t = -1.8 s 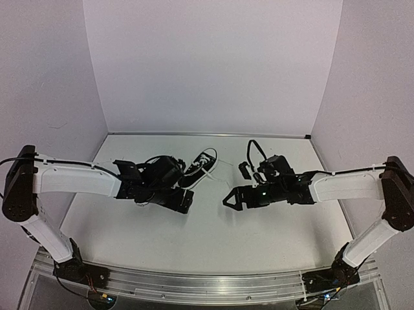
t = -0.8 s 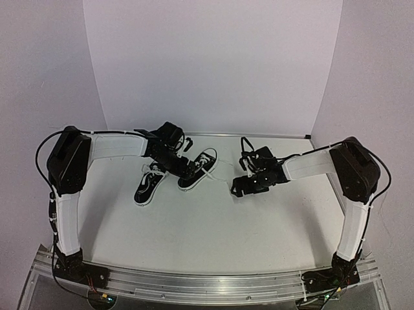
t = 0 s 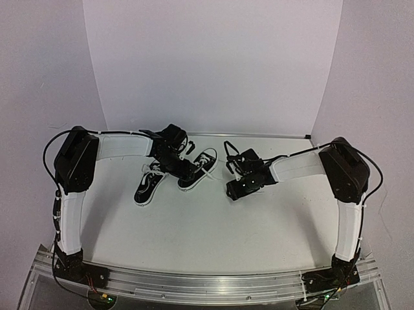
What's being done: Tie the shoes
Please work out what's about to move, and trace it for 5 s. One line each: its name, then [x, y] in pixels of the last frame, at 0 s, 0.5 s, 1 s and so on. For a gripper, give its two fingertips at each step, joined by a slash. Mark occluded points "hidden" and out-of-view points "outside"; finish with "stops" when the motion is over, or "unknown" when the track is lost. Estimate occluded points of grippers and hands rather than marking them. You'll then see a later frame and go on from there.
black sneaker with white laces: [198, 170] [198, 170] [206, 194] [216, 218] [219, 224] stops
left gripper: [191, 180]/[197, 168] [191, 176]/[194, 170] [196, 202]/[200, 195] [206, 232]/[211, 223] [208, 225]/[216, 213] [203, 206]/[214, 194] [198, 200]/[209, 187] [195, 200]/[207, 186] [188, 200]/[201, 186] [175, 197]/[186, 181] [160, 188]/[169, 173]
right gripper: [228, 196]/[227, 189] [232, 195]/[231, 191] [244, 188]/[243, 185] [255, 195]/[255, 192] [253, 204]/[254, 200] [245, 202]/[246, 196] [238, 196]/[239, 189] [233, 190]/[233, 183] [224, 190]/[222, 185] [197, 185]/[195, 181] [174, 178]/[173, 175]

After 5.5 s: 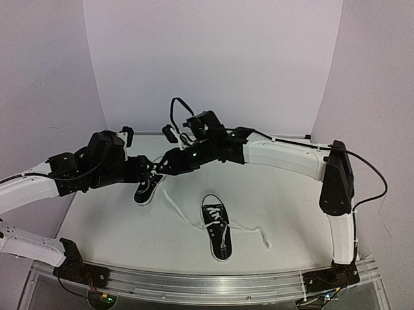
black sneaker with white laces: [217, 227] [217, 227] [217, 227] [213, 224] [210, 220] stops
left gripper: [148, 179]/[154, 165] [176, 197]/[180, 189] [201, 213]/[202, 208] [202, 206]/[202, 201] [198, 192]/[200, 188] [182, 207]/[188, 201] [166, 222]/[177, 215] [156, 224]/[169, 216] [152, 220]/[164, 213] [153, 219]/[161, 215] [157, 204]/[161, 201]
right gripper: [156, 172]/[156, 169] [195, 196]/[194, 191] [227, 217]/[226, 209] [221, 212]/[220, 205] [212, 205]/[212, 200] [222, 205]/[223, 200] [232, 205]/[234, 200] [240, 213]/[242, 207] [244, 226]/[246, 220] [244, 237]/[245, 230] [248, 245]/[249, 239]

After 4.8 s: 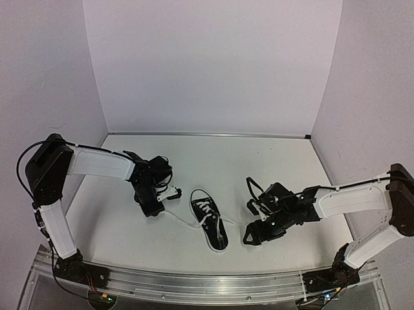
left gripper: [155, 216]/[160, 212] [160, 191]/[162, 187] [156, 185]/[158, 183] [165, 217]/[166, 214] [162, 231]/[164, 229] [164, 236]/[166, 234] [161, 232]/[162, 230] [162, 232]/[163, 230] [169, 244]/[171, 242] [170, 243]/[172, 240] [169, 239]/[171, 236]
right gripper: [244, 243]/[246, 236] [253, 247]/[253, 243] [246, 192]/[246, 190] [201, 177]/[200, 174] [160, 214]/[159, 211] [183, 179]/[182, 176] [140, 168]/[140, 163] [189, 178]/[189, 174] [208, 204]/[206, 197] [204, 212]/[201, 206] [202, 219]/[197, 213]

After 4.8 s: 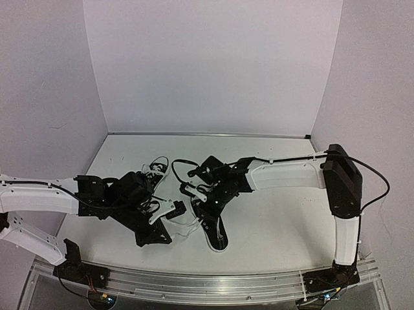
left gripper: [170, 243]/[172, 240] [168, 232]/[170, 230] [170, 232]/[172, 229] [174, 240]/[176, 238] [173, 243]/[175, 241] [174, 234]/[176, 231] [174, 213]/[175, 210] [183, 205]/[184, 202] [193, 206]/[194, 204] [200, 217]/[200, 214] [207, 225]/[207, 223]
right gripper: [202, 220]/[198, 214] [201, 218]/[196, 212] [200, 217]/[195, 210] [199, 218]/[194, 212] [197, 226]/[192, 221] [195, 217]/[193, 214] [198, 219]/[196, 216] [198, 217]/[196, 214] [199, 214]/[197, 210] [202, 210]/[200, 207] [204, 207]/[202, 204]

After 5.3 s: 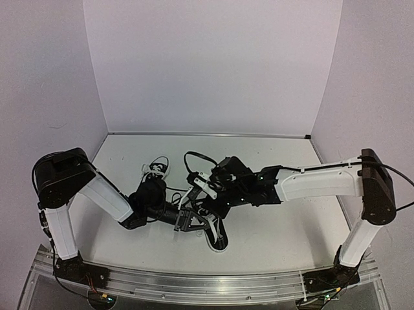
left gripper: [209, 227]/[210, 225] [207, 222]/[207, 220] [193, 178]/[193, 174] [173, 171]/[173, 168] [153, 176]/[153, 174] [156, 193]/[157, 191] [159, 196]/[161, 193] [164, 188]/[165, 186] [181, 194]/[182, 192] [200, 202]/[201, 200] [197, 214]/[198, 210]
right gripper: [203, 208]/[201, 205] [212, 207]/[211, 203] [218, 196]/[218, 193] [200, 188]/[200, 185] [195, 189]/[194, 186] [194, 194]/[194, 191] [201, 202]/[200, 198] [201, 204]/[200, 200] [204, 209]/[202, 206] stops

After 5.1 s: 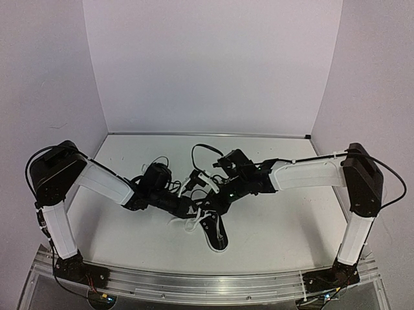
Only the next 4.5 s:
left gripper: [197, 216]/[198, 211] [205, 222]/[206, 219] [206, 223]/[207, 220] stops
right gripper: [201, 209]/[200, 205] [200, 209]/[199, 205] [214, 205]/[214, 202] [214, 211]/[215, 208] [216, 216]/[216, 212] [213, 222]/[212, 216] [211, 224]/[210, 218] [210, 227]/[209, 220] stops

